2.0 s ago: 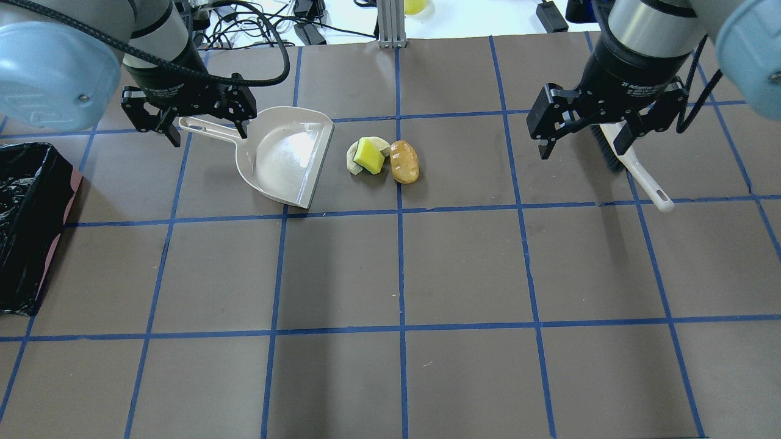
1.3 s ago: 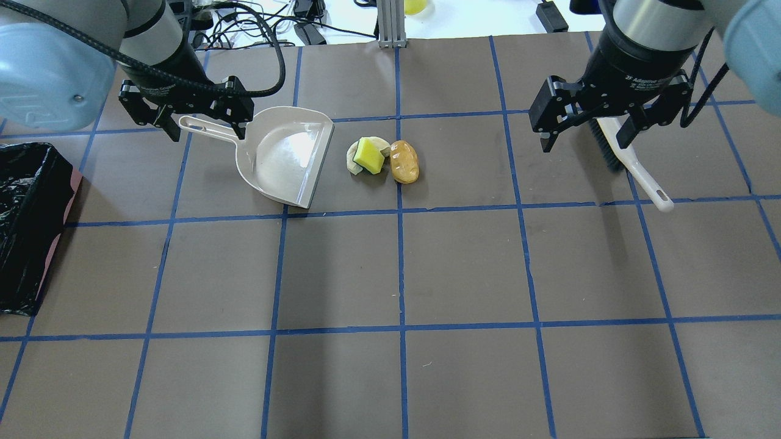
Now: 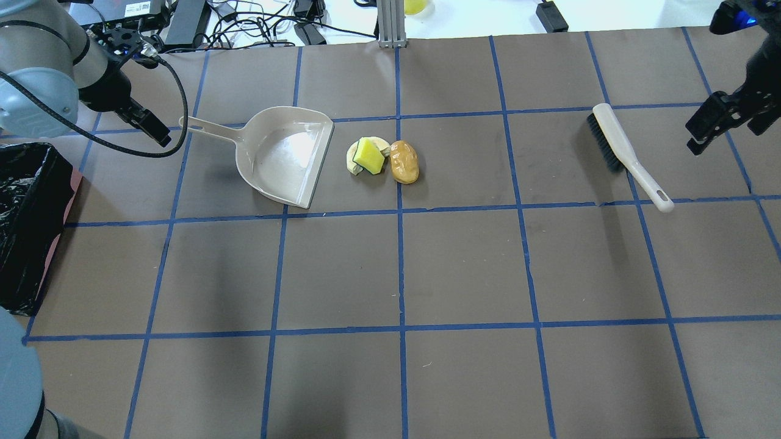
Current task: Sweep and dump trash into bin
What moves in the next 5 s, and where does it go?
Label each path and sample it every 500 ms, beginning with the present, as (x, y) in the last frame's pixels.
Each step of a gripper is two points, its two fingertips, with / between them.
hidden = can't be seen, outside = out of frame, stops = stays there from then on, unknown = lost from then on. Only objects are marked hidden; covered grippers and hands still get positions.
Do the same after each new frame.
white hand brush with black bristles: (625, 151) (625, 151) (625, 151) (625, 151) (625, 151) (625, 151) (623, 150) (620, 148) (598, 146) (539, 151) (486, 166)
robot's left gripper: (133, 121)/(167, 143) (162, 118)/(184, 148) (181, 107)/(191, 142) (207, 102)/(201, 138) (208, 115)/(198, 150) (205, 118)/(196, 150) (209, 125)/(202, 150) (209, 132)/(205, 147) (213, 134)/(210, 146) (217, 134)/(213, 146) (222, 134)/(218, 145)
robot's right gripper: (693, 148)/(749, 130) (684, 171)/(732, 154) (661, 178)/(704, 165) (645, 183)/(687, 172) (631, 190)/(671, 180) (632, 195)/(666, 185) (636, 195)/(659, 189) (642, 195)/(654, 192) (613, 186)/(625, 185) (539, 192)/(552, 192) (478, 207)/(490, 208)

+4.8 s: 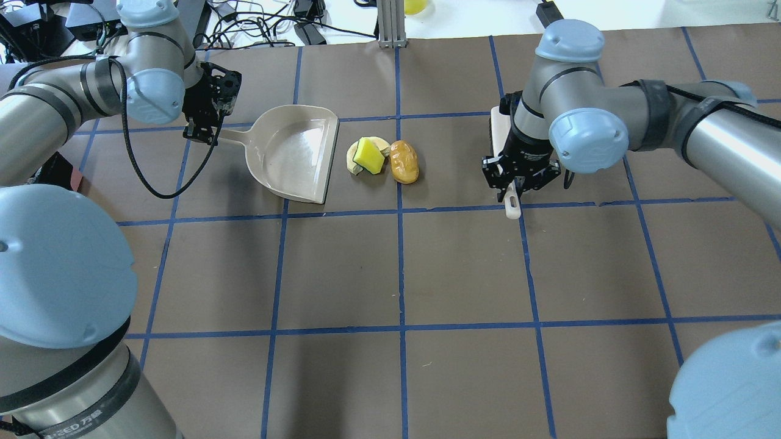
beige dustpan: (287, 151) (293, 152) (296, 152) (294, 152) (296, 150) (297, 150) (297, 150) (297, 150) (297, 143) (246, 130) (188, 117)
white hand brush with black bristles: (504, 157) (465, 176) (434, 185) (398, 184) (359, 179) (323, 180) (290, 183) (292, 189) (346, 174) (433, 160) (526, 146)
yellow sponge piece: (369, 155) (369, 155) (369, 155) (362, 153) (331, 145) hidden hidden hidden (300, 119) (248, 110) (188, 98)
pale curved food slice: (365, 152) (365, 152) (365, 152) (358, 151) (333, 142) hidden hidden hidden hidden hidden hidden
orange-brown potato: (404, 161) (404, 161) (403, 161) hidden hidden hidden hidden hidden (289, 144) (237, 136) (176, 127)
robot's left gripper: (218, 134)/(215, 145) (225, 134)/(222, 146) (227, 134)/(223, 146) (225, 132)/(221, 144) (229, 129)/(225, 141) (230, 129)/(226, 141) (230, 128)/(226, 140) (231, 128)/(228, 140) (230, 128)/(227, 140) (200, 122)/(198, 135) (129, 116)/(127, 130)
robot's right gripper: (503, 199)/(516, 200) (456, 217)/(469, 218) (428, 227)/(441, 229) (394, 224)/(406, 226) (351, 217)/(363, 220) (305, 211)/(317, 215) (276, 216)/(289, 220) (281, 223)/(294, 227) (332, 213)/(346, 217) (438, 191)/(452, 193) (538, 180)/(552, 180)

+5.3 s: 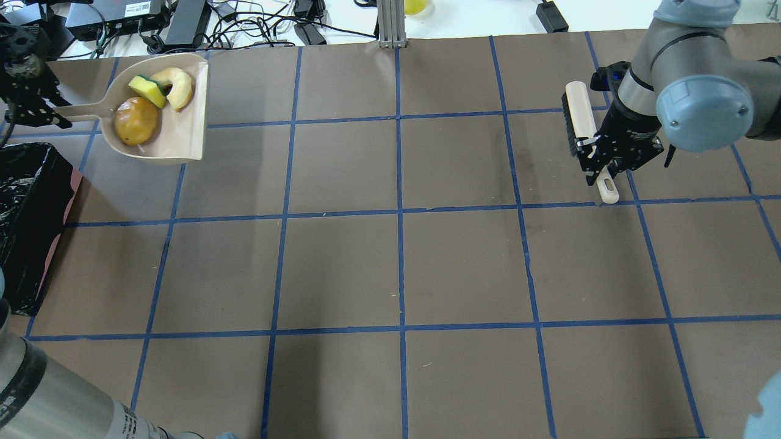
beige dustpan: (149, 109) (91, 126) (33, 143) (2, 152) hidden hidden hidden hidden hidden hidden hidden
white hand brush with black bristles: (587, 137) (601, 141) (616, 145) (623, 148) stops
robot's left gripper: (72, 114)/(70, 128) outside outside outside outside outside outside outside outside stops
robot's right gripper: (588, 181)/(602, 181) (620, 184)/(634, 183) (628, 188)/(641, 188) (629, 189)/(642, 189) (627, 190)/(640, 189) (621, 175)/(664, 173) (649, 142)/(706, 139) (666, 134)/(732, 131) (592, 139)/(656, 132) (560, 143)/(625, 135) (558, 152)/(623, 144)

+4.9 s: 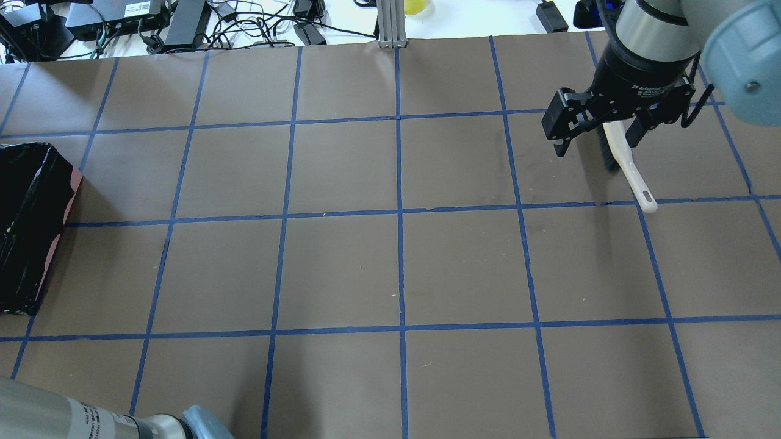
beige dustpan: hidden hidden (2, 173) (22, 152) (115, 118) (218, 109) (260, 111) (271, 122) (278, 132) (278, 137) (280, 143)
robot's left gripper: outside outside outside outside (35, 85)/(25, 100) (141, 100)/(136, 113) (195, 108)/(194, 120) (205, 117)/(204, 128) (210, 126)/(208, 138) (208, 129)/(206, 140) (211, 132)/(209, 144)

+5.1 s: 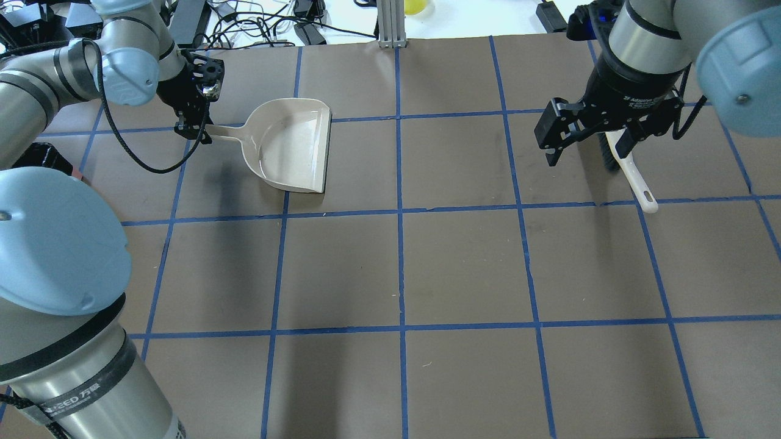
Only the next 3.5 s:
robot's left gripper: (211, 132)/(209, 144) (210, 114)/(206, 139) (225, 94)/(230, 121) (235, 81)/(256, 107) (215, 74)/(259, 95) (207, 118)/(262, 128) (200, 150)/(260, 151) (185, 165)/(248, 165)

